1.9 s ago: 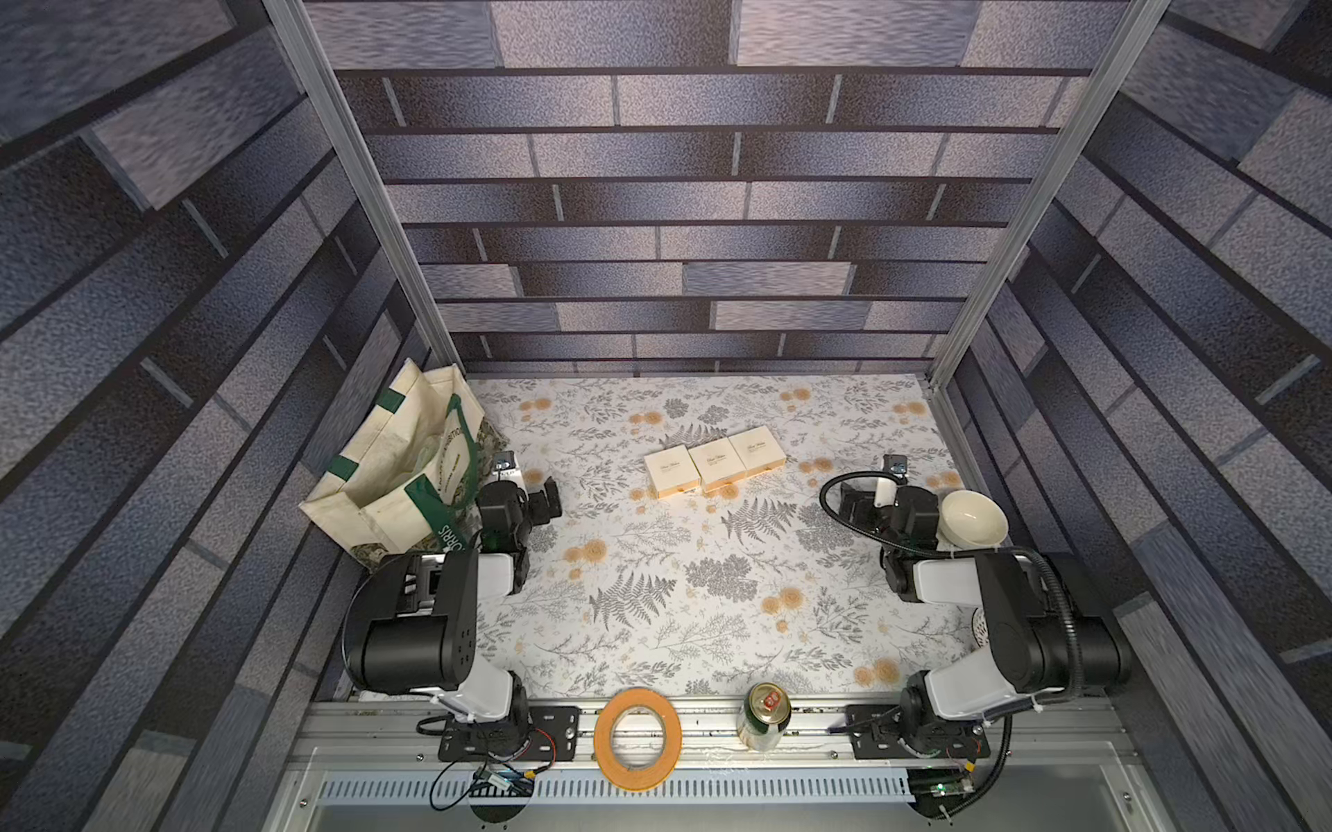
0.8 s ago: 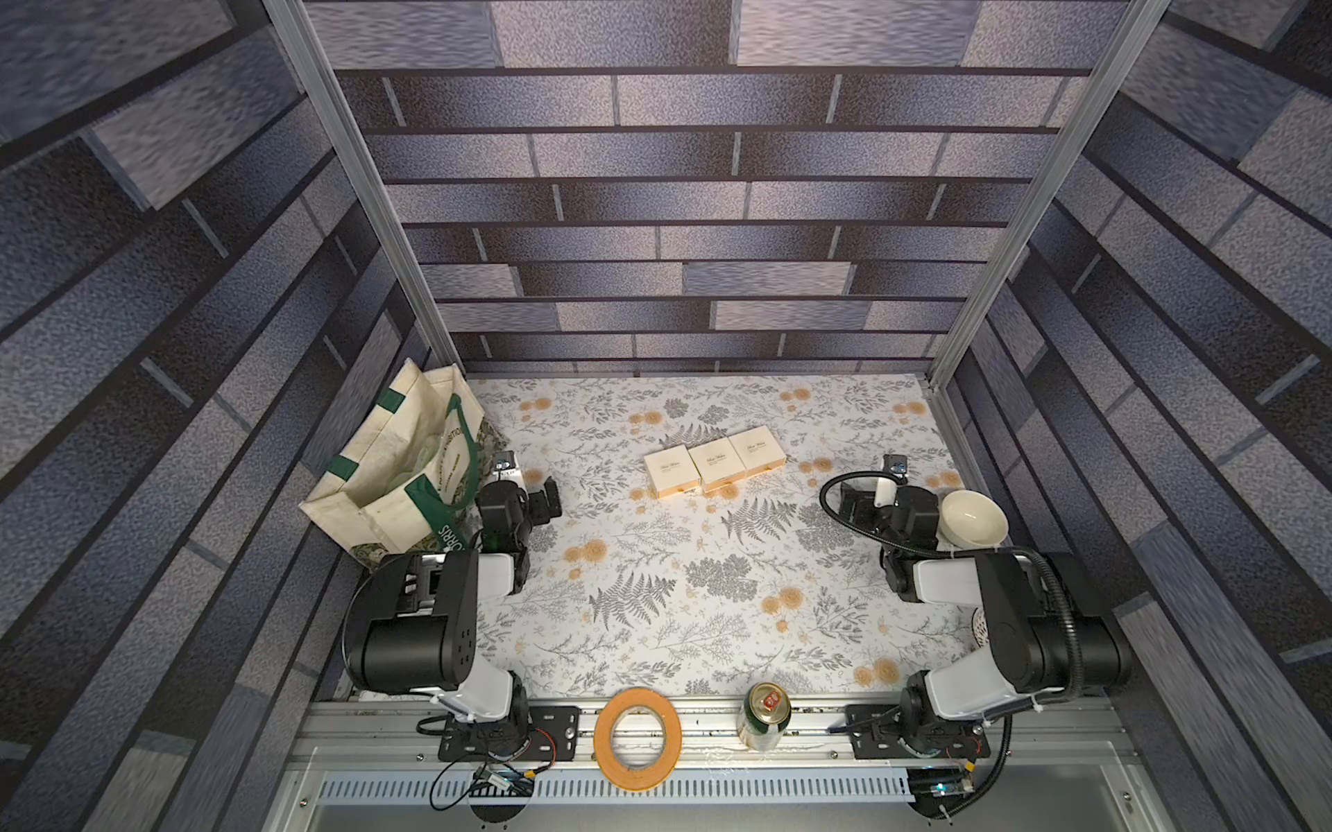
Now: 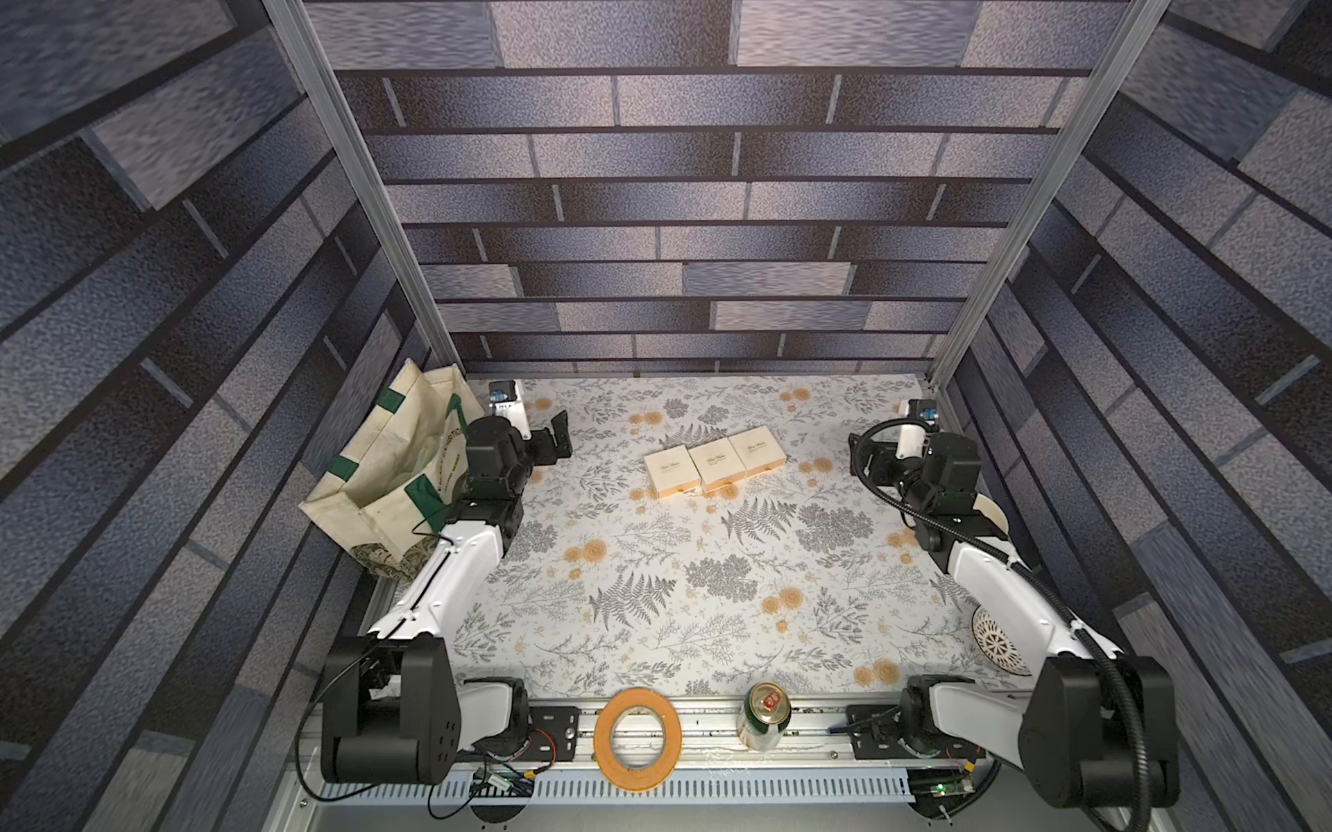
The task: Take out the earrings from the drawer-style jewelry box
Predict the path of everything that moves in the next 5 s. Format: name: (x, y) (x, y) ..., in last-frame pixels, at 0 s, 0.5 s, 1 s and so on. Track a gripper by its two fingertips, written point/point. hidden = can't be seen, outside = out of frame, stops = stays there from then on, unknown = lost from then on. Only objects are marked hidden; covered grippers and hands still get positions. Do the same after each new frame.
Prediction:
cream drawer-style jewelry box: (672, 472) (672, 472) (672, 472) (675, 478) (685, 499) (709, 537) (712, 542) (705, 539) stops
robot's left gripper: (516, 419)/(567, 415) (620, 398)/(655, 392) (662, 422)/(690, 412) (668, 448)/(695, 436) (677, 482)/(706, 472) (695, 522)/(731, 517) (664, 511)/(700, 501) (678, 517)/(711, 505) (651, 510)/(689, 499) (673, 492)/(691, 489) (696, 516)/(697, 515)
robot's right gripper: (850, 437)/(899, 439) (795, 463)/(831, 468) (765, 490)/(800, 495) (759, 494)/(794, 500) (753, 504)/(787, 512) (742, 522)/(766, 530) (728, 546)/(748, 554) (715, 529)/(736, 538) (708, 515)/(729, 523) (732, 523)/(751, 529) (736, 528)/(749, 534)

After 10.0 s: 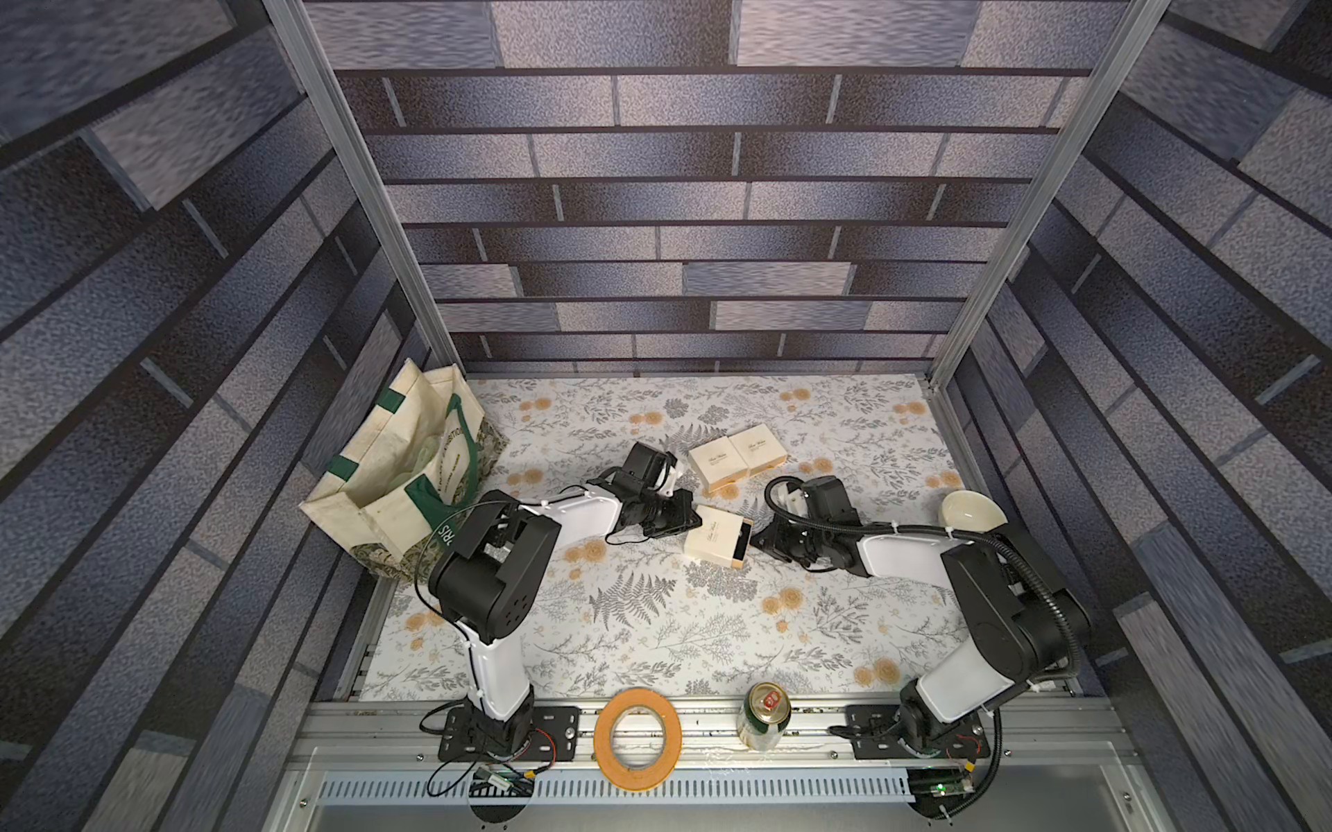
robot's right gripper: (753, 541)/(753, 541) (755, 545)/(755, 545) (755, 547)/(755, 547) (755, 545)/(755, 545) (760, 543)/(760, 543) (770, 545)/(771, 545) (763, 516)/(770, 516) (753, 542)/(759, 542) (746, 547)/(756, 547) stops

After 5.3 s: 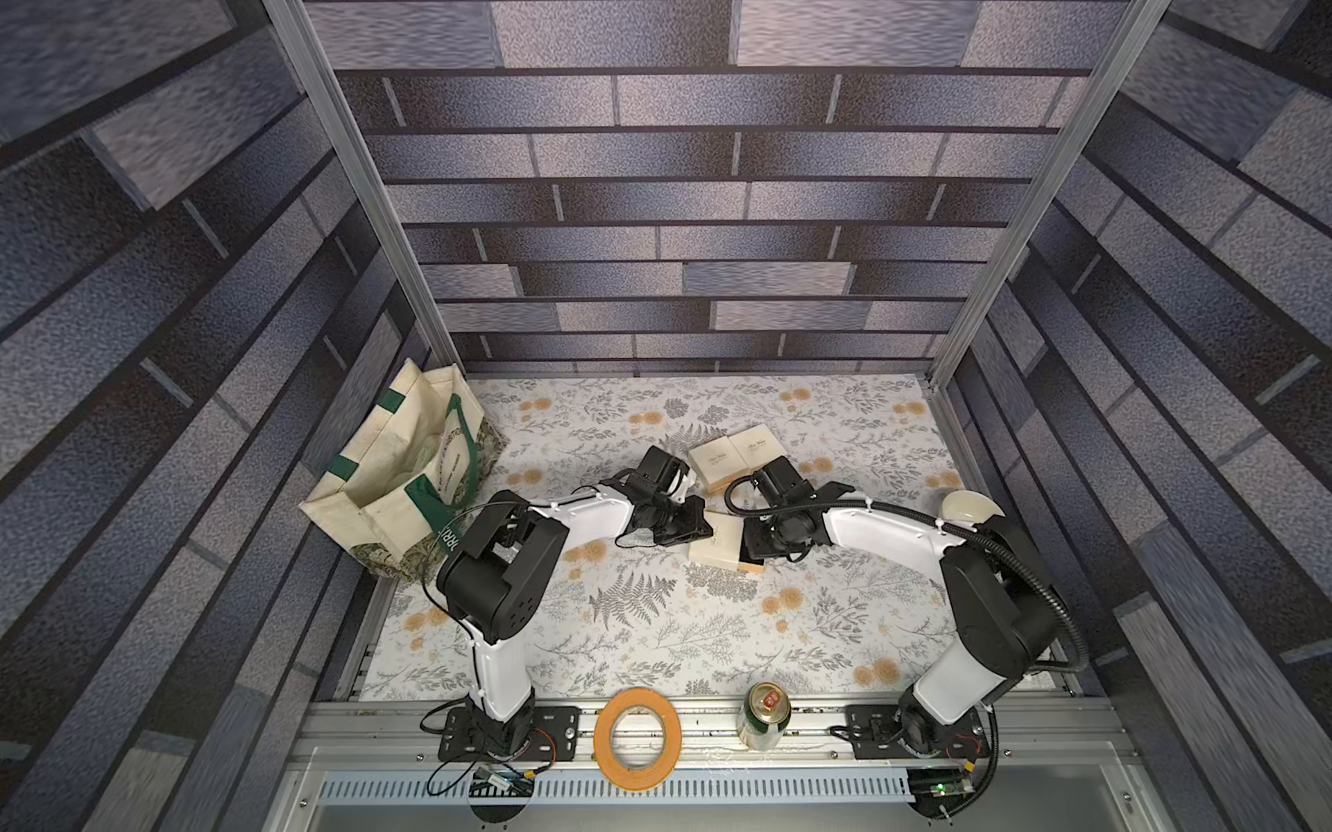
robot's right gripper: (748, 549)/(753, 549) (749, 543)/(754, 543) (777, 524)/(782, 523) (804, 543)/(809, 543) (784, 557)/(788, 558) (781, 558)/(786, 559) (776, 549)/(786, 550) (768, 529)/(782, 531) (749, 534)/(761, 534) stops

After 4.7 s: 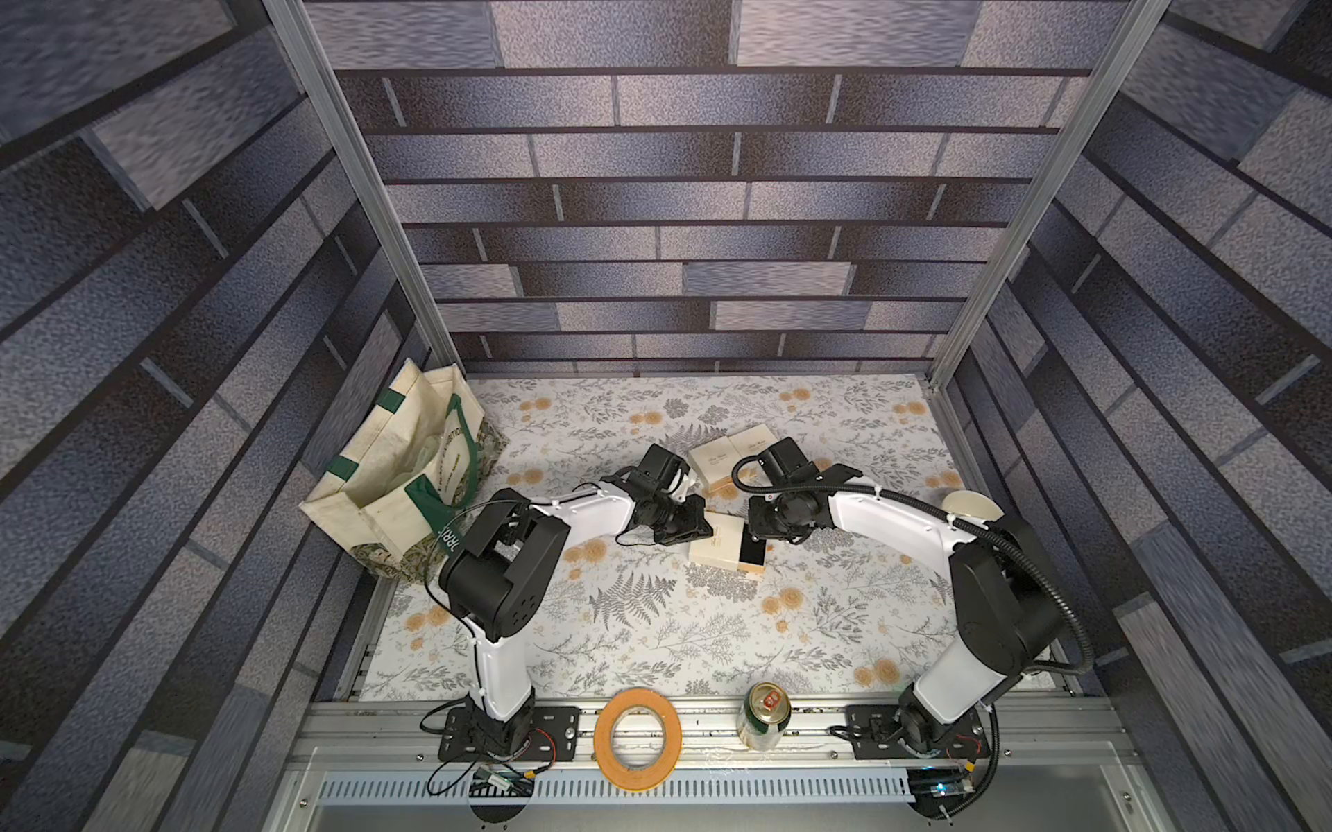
robot's right gripper: (750, 530)/(761, 530) (749, 538)/(759, 538) (750, 538)/(761, 538) (751, 537)/(759, 537) (752, 537)/(758, 537) (751, 539)/(760, 539) (751, 540)/(759, 540) (752, 540)/(758, 540) (753, 537)/(758, 537) (759, 525)/(764, 525) (790, 538)/(795, 538)

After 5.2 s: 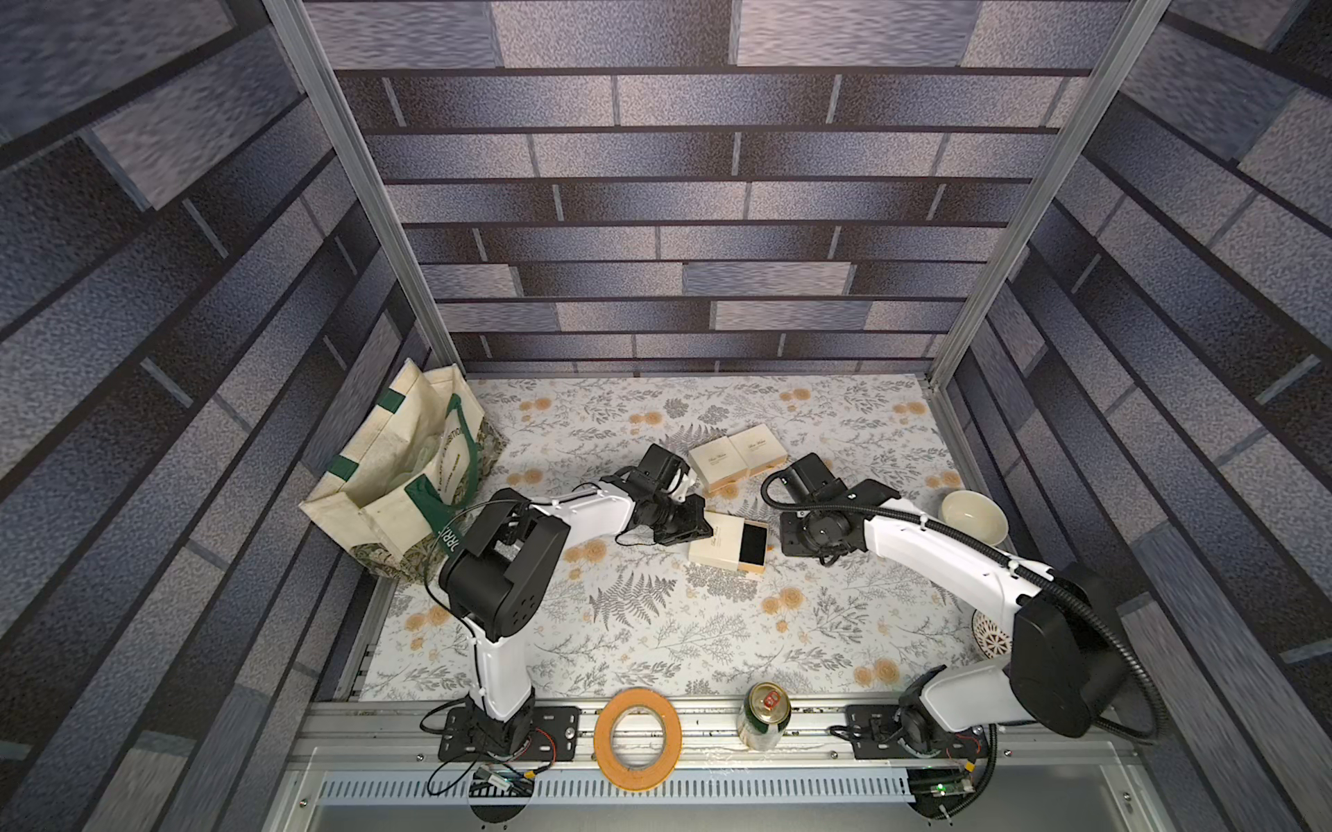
robot's left gripper: (711, 534)/(711, 534) (711, 535)/(711, 535) (711, 534)/(711, 534) (711, 534)/(711, 534) (711, 534)/(711, 534) (711, 534)/(711, 534) (709, 533)/(710, 533) (690, 515)/(690, 515) (670, 533)/(671, 533) (682, 533)/(682, 533) (683, 535)/(684, 535)
robot's right gripper: (794, 543)/(800, 543) (789, 559)/(795, 559) (787, 562)/(792, 562) (786, 560)/(791, 560) (784, 557)/(791, 557) (782, 558)/(794, 558) (780, 549)/(794, 549) (776, 547)/(789, 548) (771, 544)/(785, 545) stops

